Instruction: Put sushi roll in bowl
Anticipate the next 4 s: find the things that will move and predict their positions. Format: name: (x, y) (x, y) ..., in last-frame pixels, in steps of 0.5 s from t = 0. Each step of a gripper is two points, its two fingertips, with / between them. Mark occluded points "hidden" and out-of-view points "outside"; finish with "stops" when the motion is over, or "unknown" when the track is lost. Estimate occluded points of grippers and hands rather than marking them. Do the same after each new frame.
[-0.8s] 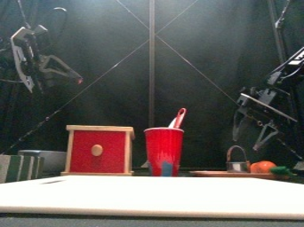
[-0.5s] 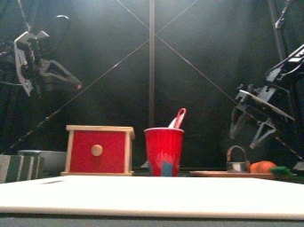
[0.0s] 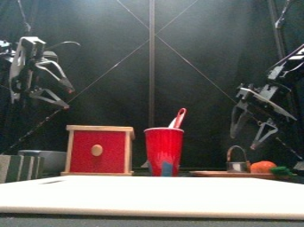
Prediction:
green and white sushi roll: (19, 169) (19, 169) (19, 169) (19, 169) (19, 169) (19, 169) (19, 169) (20, 168) (29, 136)
robot's left gripper: (65, 107)/(71, 85) (45, 125)/(59, 100) (37, 143)/(55, 121) (30, 148)/(50, 126) (22, 152)/(45, 133) (12, 146)/(40, 130) (9, 157)/(42, 144) (11, 167)/(42, 157) (30, 134)/(54, 121)
robot's right gripper: (232, 132)/(252, 144) (233, 132)/(253, 146) (235, 134)/(256, 147) (235, 134)/(256, 148) (235, 134)/(256, 148) (237, 136)/(258, 149) (238, 137)/(259, 150) (241, 139)/(263, 153) (241, 140)/(263, 153)

